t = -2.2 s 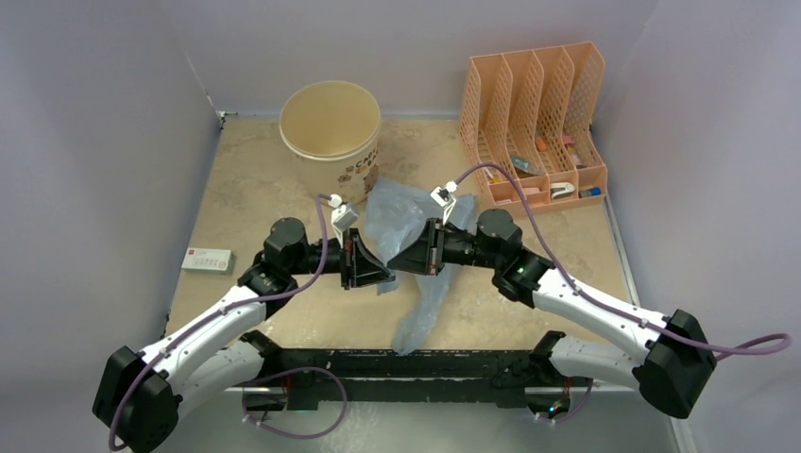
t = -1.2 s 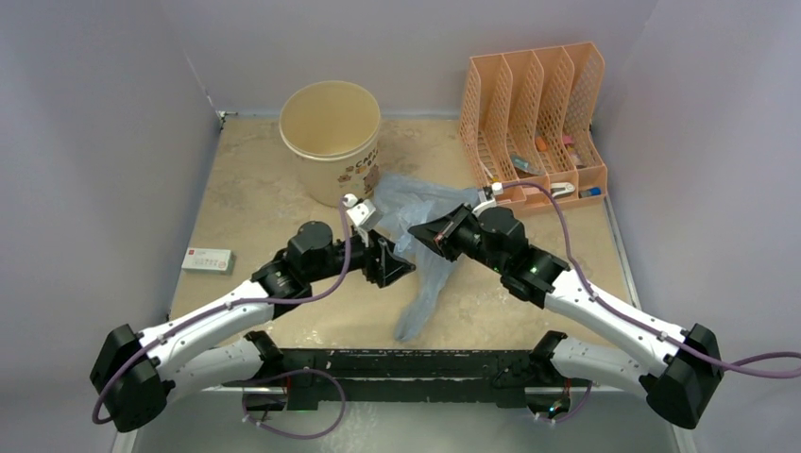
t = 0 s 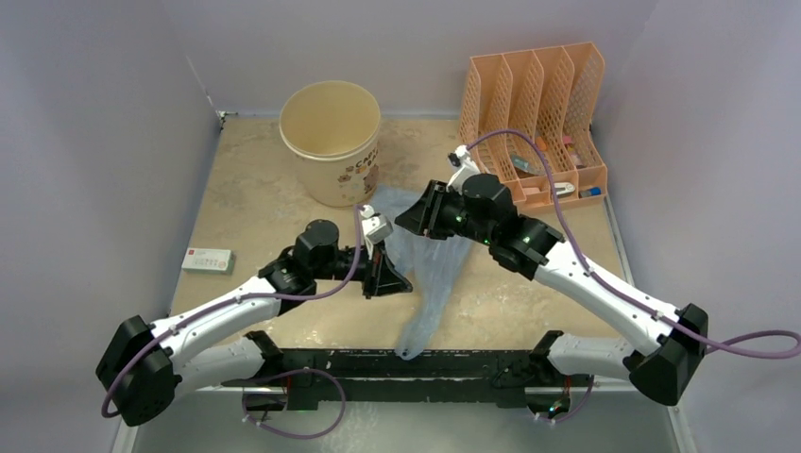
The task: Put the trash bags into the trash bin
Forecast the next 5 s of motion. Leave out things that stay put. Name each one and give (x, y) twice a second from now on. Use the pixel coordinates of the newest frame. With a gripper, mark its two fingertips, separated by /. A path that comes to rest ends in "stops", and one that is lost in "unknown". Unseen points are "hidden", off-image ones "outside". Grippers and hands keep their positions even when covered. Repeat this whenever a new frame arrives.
light blue plastic trash bag: (425, 254) (417, 252) (413, 246) (409, 240) (407, 240) (410, 252) (413, 264) (413, 258) (398, 244) (402, 238) (414, 246)
robot's left gripper: (412, 285)/(413, 286) (392, 293)/(393, 294) (378, 300)/(379, 300) (375, 308)/(376, 309) (383, 307)/(384, 308) (386, 308)/(387, 308) (382, 309)/(383, 309) (380, 308)/(381, 308) (383, 315)/(384, 315) stops
robot's right gripper: (398, 219)/(407, 220) (413, 281)/(435, 280) (424, 296)/(427, 297) (434, 206)/(435, 206) (424, 243)/(436, 243) (395, 302)/(411, 296) (387, 352)/(404, 332) (409, 284)/(434, 287) (398, 219)/(426, 224) (414, 207)/(446, 207) (442, 241)/(474, 245)

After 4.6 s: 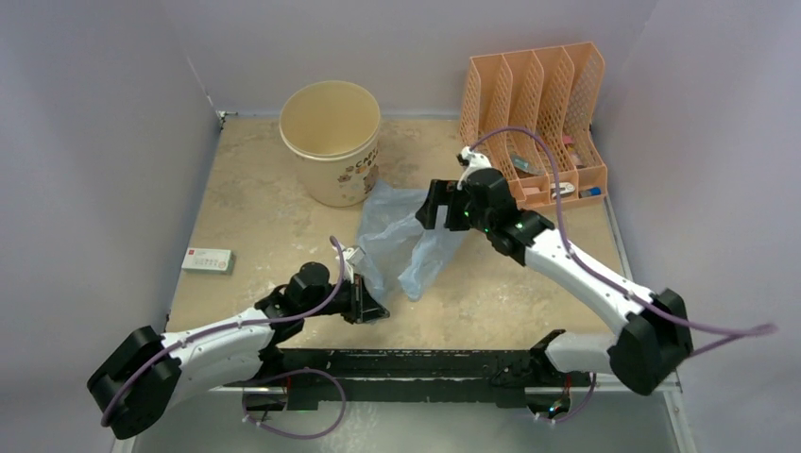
light blue plastic trash bag: (405, 237) (417, 249) (422, 249) (422, 249) (414, 242) (409, 232) stops
robot's left gripper: (388, 312)/(389, 312) (388, 311)/(389, 311) (388, 313)/(389, 314) (388, 313)/(389, 314) (387, 312)/(389, 313) (393, 297)/(399, 308) (397, 280)/(402, 291) (404, 289)/(405, 290) (407, 285)/(407, 286) (403, 282)/(405, 291) (404, 278)/(407, 291)
robot's right gripper: (419, 214)/(451, 212) (446, 242)/(478, 247) (450, 313)/(472, 316) (433, 338)/(448, 335) (407, 311)/(409, 311) (396, 272)/(397, 272) (388, 276)/(390, 275) (380, 260)/(389, 257) (390, 271)/(398, 267) (389, 257)/(389, 257) (386, 251)/(386, 251)

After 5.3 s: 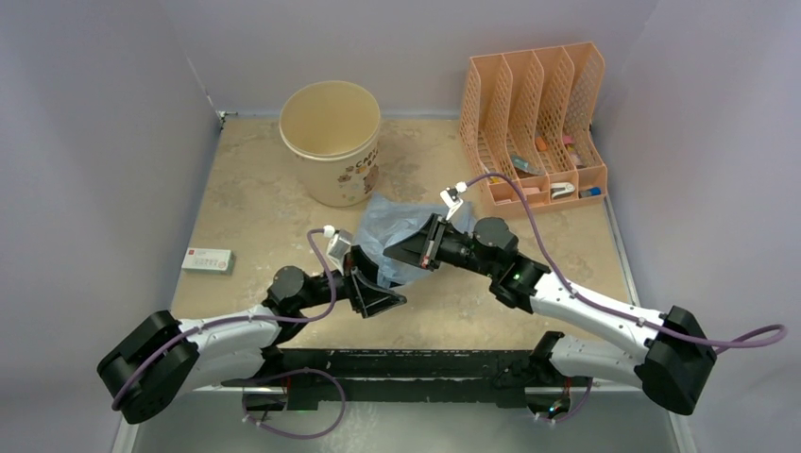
light blue plastic trash bag: (408, 237) (407, 237) (407, 238) (405, 239) (406, 239) (409, 235) (414, 228) (417, 207) (407, 189) (396, 201) (426, 168)
robot's left gripper: (404, 279)/(406, 296) (402, 273)/(403, 275) (401, 278)/(401, 279) (402, 279)/(402, 280) (400, 278)/(401, 281) (398, 276)/(400, 282) (396, 267)/(402, 275) (396, 258)/(396, 259) (369, 210)/(370, 213) (397, 266)/(398, 267) (385, 265)/(386, 267)
robot's right gripper: (385, 250)/(385, 250) (384, 248)/(384, 248) (381, 246)/(390, 246) (373, 262)/(381, 257) (381, 253)/(381, 253) (407, 245)/(407, 245) (410, 262)/(410, 262) (422, 253)/(422, 253) (506, 136)/(506, 136) (462, 214)/(462, 214) (493, 204)/(493, 204)

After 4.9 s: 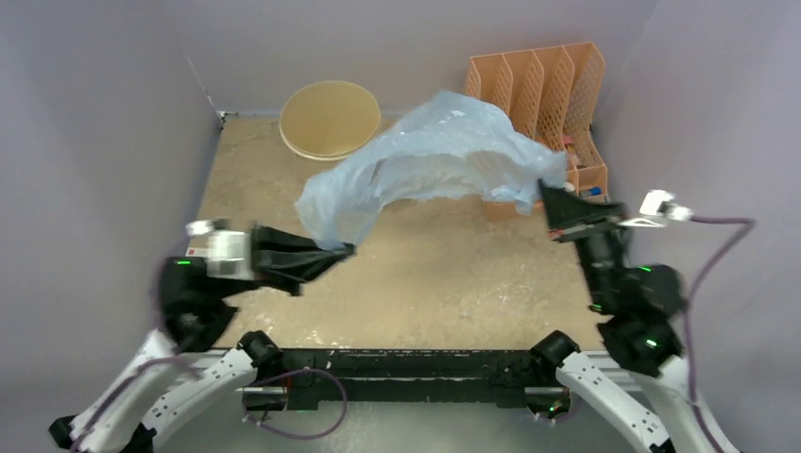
light blue plastic trash bag: (429, 160) (408, 217) (402, 181) (452, 174) (440, 180) (431, 207) (425, 227) stops
robot's left gripper: (360, 242)/(360, 244) (403, 209)/(404, 211) (388, 298)/(389, 299) (334, 195)/(335, 198) (390, 257)/(390, 258) (391, 283)/(392, 285) (415, 255)/(415, 257) (407, 252)/(408, 253) (420, 262)/(421, 263) (422, 270)/(423, 271) (421, 271)/(423, 276)
robot's right gripper: (530, 177)/(530, 177) (489, 153)/(489, 153) (482, 249)/(482, 249) (584, 156)/(584, 156) (499, 197)/(499, 197) (488, 235)/(488, 235) (498, 198)/(498, 198) (432, 264)/(432, 264) (423, 264)/(424, 263) (418, 256)/(418, 256) (415, 249)/(415, 249)

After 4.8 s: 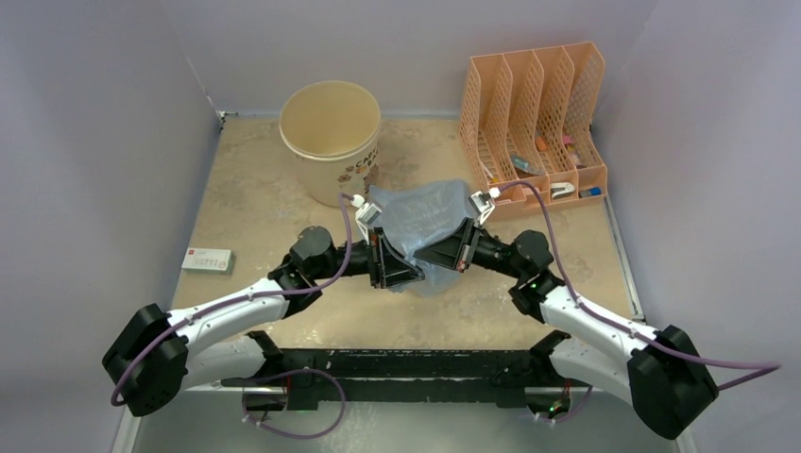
light blue plastic trash bag: (423, 233) (423, 231) (422, 230) (421, 231) (420, 233) (419, 234) (418, 238) (417, 243) (415, 239) (428, 228) (429, 177)
robot's left gripper: (423, 270)/(424, 274) (416, 274)/(418, 280) (419, 274)/(419, 275) (423, 275)/(423, 276) (420, 272)/(422, 282) (426, 269)/(427, 277) (428, 271)/(428, 272) (424, 274)/(424, 275) (423, 275)/(424, 277) (405, 252)/(412, 274) (365, 239)/(390, 249)
robot's right gripper: (415, 252)/(415, 252) (416, 245)/(416, 245) (413, 243)/(414, 243) (408, 253)/(409, 253) (407, 246)/(407, 246) (406, 246)/(406, 246) (408, 249)/(408, 249) (405, 255)/(409, 252) (403, 255)/(403, 255) (435, 201)/(435, 201) (508, 168)/(508, 168)

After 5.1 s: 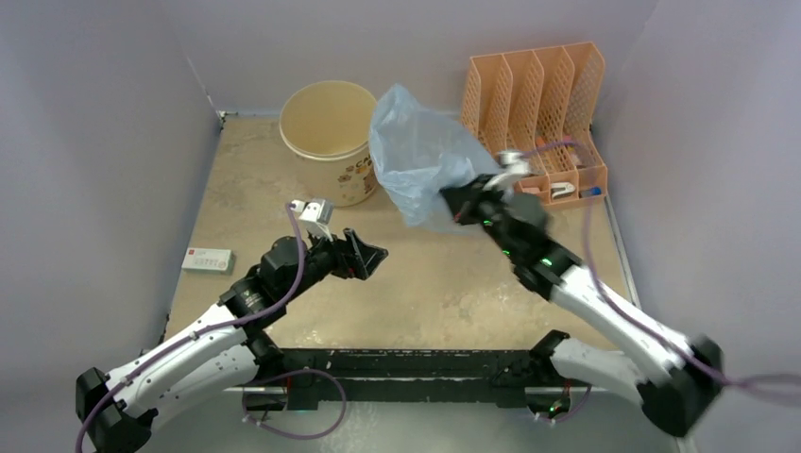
light blue plastic trash bag: (428, 160) (484, 160) (457, 216) (446, 241) (444, 240) (444, 239) (450, 237) (471, 234) (484, 246) (480, 262) (474, 269)
cream trash bin: (330, 143) (330, 143) (330, 143) (330, 143) (330, 143) (336, 150) (347, 176) (356, 206) (362, 216) (371, 217) (380, 219)
robot's left gripper: (359, 244)/(386, 250) (349, 250)/(380, 251) (320, 215)/(351, 207) (291, 180)/(319, 162) (279, 150)/(301, 133) (283, 150)/(293, 144) (289, 158)/(293, 156) (311, 194)/(315, 193) (306, 198)/(310, 197) (312, 195)/(326, 191) (324, 207)/(340, 200)
robot's right gripper: (444, 188)/(444, 188) (504, 150)/(504, 150) (477, 184)/(477, 184) (451, 215)/(451, 215) (449, 217)/(449, 217) (446, 219)/(446, 219) (450, 219)/(450, 219) (482, 200)/(482, 200) (508, 197)/(508, 197) (491, 216)/(491, 216) (471, 220)/(471, 220)

